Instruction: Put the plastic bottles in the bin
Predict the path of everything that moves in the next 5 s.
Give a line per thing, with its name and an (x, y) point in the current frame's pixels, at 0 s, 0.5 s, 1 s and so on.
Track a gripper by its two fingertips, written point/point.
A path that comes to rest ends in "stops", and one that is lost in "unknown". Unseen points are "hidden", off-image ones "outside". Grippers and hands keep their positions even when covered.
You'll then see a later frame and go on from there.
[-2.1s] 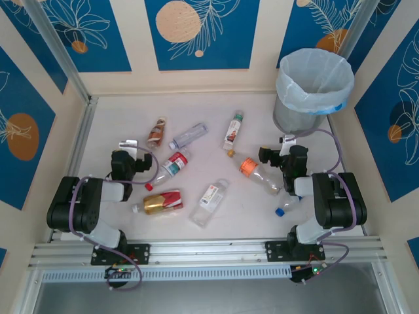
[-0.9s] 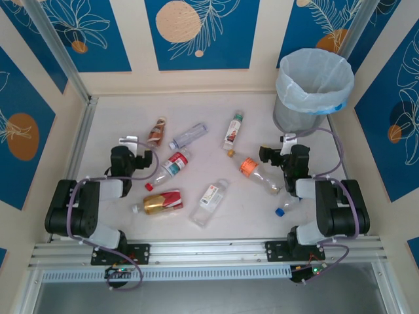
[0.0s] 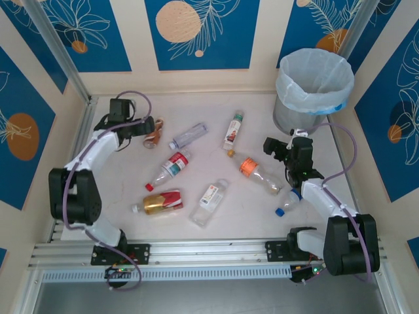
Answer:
small brown coffee bottle: (155, 133) (155, 133) (156, 133) (156, 134) (158, 124) (190, 129) (223, 153) (226, 158) (228, 157) (235, 143) (250, 116)
robot's left gripper: (128, 129)/(150, 125) (147, 138)/(167, 139) (148, 140)/(162, 143) (148, 144)/(160, 146) (149, 140)/(161, 141) (184, 144)/(194, 146) (215, 162)/(222, 168) (220, 167)/(226, 173) (222, 167)/(229, 173) (213, 157)/(227, 169) (178, 144)/(201, 145)
robot's right gripper: (270, 140)/(291, 146) (274, 141)/(296, 148) (276, 142)/(298, 150) (276, 142)/(298, 151) (267, 144)/(286, 154) (243, 146)/(256, 157) (232, 139)/(244, 147) (229, 138)/(236, 142) (230, 139)/(234, 141) (235, 129)/(240, 131) (254, 95)/(260, 96)

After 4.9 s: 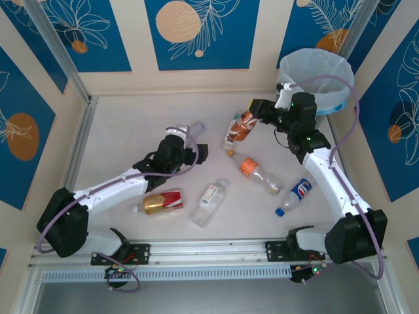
small brown coffee bottle: (245, 123) (282, 73) (304, 62) (309, 69) (309, 79) hidden hidden hidden hidden hidden hidden
robot's left gripper: (181, 144)/(203, 146) (179, 150)/(201, 147) (181, 153)/(202, 150) (181, 155)/(203, 152) (182, 157)/(204, 154) (182, 158)/(203, 155) (182, 157)/(203, 155) (168, 150)/(192, 147) (148, 154)/(171, 154) (148, 166)/(170, 172) (154, 173)/(174, 181)
robot's right gripper: (251, 102)/(257, 103) (293, 52)/(301, 54) (316, 42)/(325, 44) (304, 61)/(313, 61) (304, 68)/(313, 68) (301, 76)/(311, 77) (299, 75)/(313, 78) (299, 60)/(323, 67) (291, 67)/(316, 74) (279, 88)/(300, 94) (280, 91)/(300, 97)

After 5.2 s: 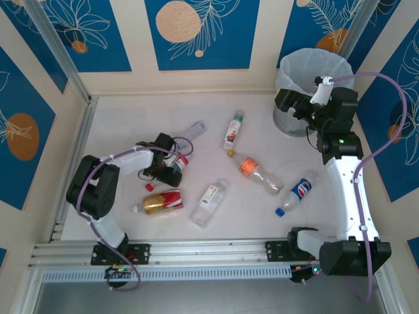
clear bottle with red cap: (171, 169) (172, 168) (171, 157) (180, 143) (207, 137) (215, 139) (221, 141) (222, 141) (228, 137) (239, 130) (266, 109)
robot's left gripper: (156, 175)/(175, 183) (160, 175)/(173, 181) (160, 164)/(173, 170) (168, 152)/(181, 157) (198, 148)/(209, 154) (214, 149)/(223, 155) (216, 151)/(225, 156) (216, 150)/(227, 157) (211, 147)/(225, 159) (194, 140)/(213, 152) (173, 137)/(197, 145)
robot's right gripper: (280, 92)/(300, 97) (275, 93)/(294, 99) (268, 95)/(285, 103) (250, 110)/(264, 118) (232, 115)/(245, 120) (219, 118)/(230, 119) (220, 119)/(226, 119) (220, 120)/(226, 120) (222, 119)/(228, 119) (241, 109)/(248, 112) (267, 97)/(274, 102)

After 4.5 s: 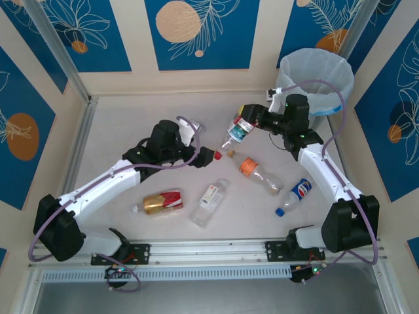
clear bottle with red cap: (239, 130) (266, 109) (294, 87) (313, 75) (321, 75) (318, 70) (314, 75) (311, 82) (308, 88) stops
robot's left gripper: (194, 141)/(213, 152) (174, 137)/(197, 145) (168, 136)/(192, 141) (168, 137)/(192, 142) (170, 141)/(193, 145) (172, 143)/(195, 147) (172, 144)/(195, 147) (171, 144)/(194, 147) (170, 146)/(193, 147) (152, 158)/(175, 152) (140, 178)/(160, 164)
robot's right gripper: (240, 109)/(248, 112) (266, 97)/(274, 102) (296, 69)/(305, 74) (348, 61)/(353, 70) (340, 62)/(350, 70) (315, 48)/(330, 50) (314, 53)/(329, 54) (305, 74)/(323, 75) (299, 71)/(322, 74) (301, 56)/(328, 62) (271, 86)/(297, 88)

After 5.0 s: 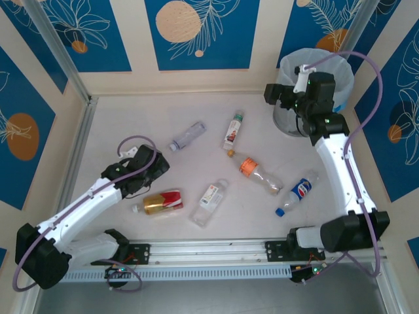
gold and red labelled bottle: (160, 202) (160, 202) (160, 202) (160, 201) (160, 200) (164, 189) (171, 172) (177, 160) (182, 149) (185, 143) (186, 142)
robot's left gripper: (140, 179)/(160, 164) (134, 200)/(150, 179) (143, 219)/(150, 195) (146, 216)/(151, 194) (147, 210)/(153, 193) (150, 192)/(157, 179) (156, 169)/(168, 158) (168, 148)/(180, 141) (175, 140)/(187, 135) (180, 138)/(192, 132) (183, 137)/(195, 132)
robot's right gripper: (271, 87)/(296, 89) (247, 110)/(268, 110) (244, 112)/(265, 112) (243, 114)/(264, 115) (242, 117)/(263, 117) (240, 120)/(262, 120) (235, 131)/(255, 132) (223, 141)/(237, 145) (200, 155)/(211, 156) (188, 160)/(200, 160) (187, 159)/(195, 159)

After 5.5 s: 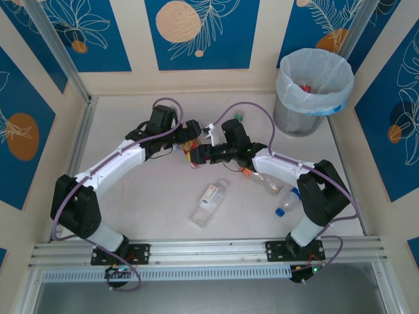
gold and red labelled bottle: (187, 141) (207, 128) (227, 115) (253, 97) (300, 61) (319, 57) (318, 62) (316, 67) (315, 78) (314, 90) (314, 92)
robot's left gripper: (178, 138)/(198, 130) (175, 129)/(192, 119) (154, 140)/(171, 127) (149, 149)/(167, 135) (143, 156)/(161, 141) (141, 158)/(160, 143) (142, 158)/(160, 143) (144, 158)/(162, 144) (146, 159)/(164, 145) (149, 156)/(169, 146) (150, 153)/(172, 146)
robot's right gripper: (187, 158)/(195, 157) (195, 159)/(204, 159) (220, 143)/(231, 143) (244, 109)/(256, 109) (287, 75)/(300, 77) (306, 71)/(321, 75) (310, 74)/(325, 76) (310, 81)/(325, 83) (306, 84)/(326, 86) (302, 78)/(324, 80) (304, 67)/(329, 72)

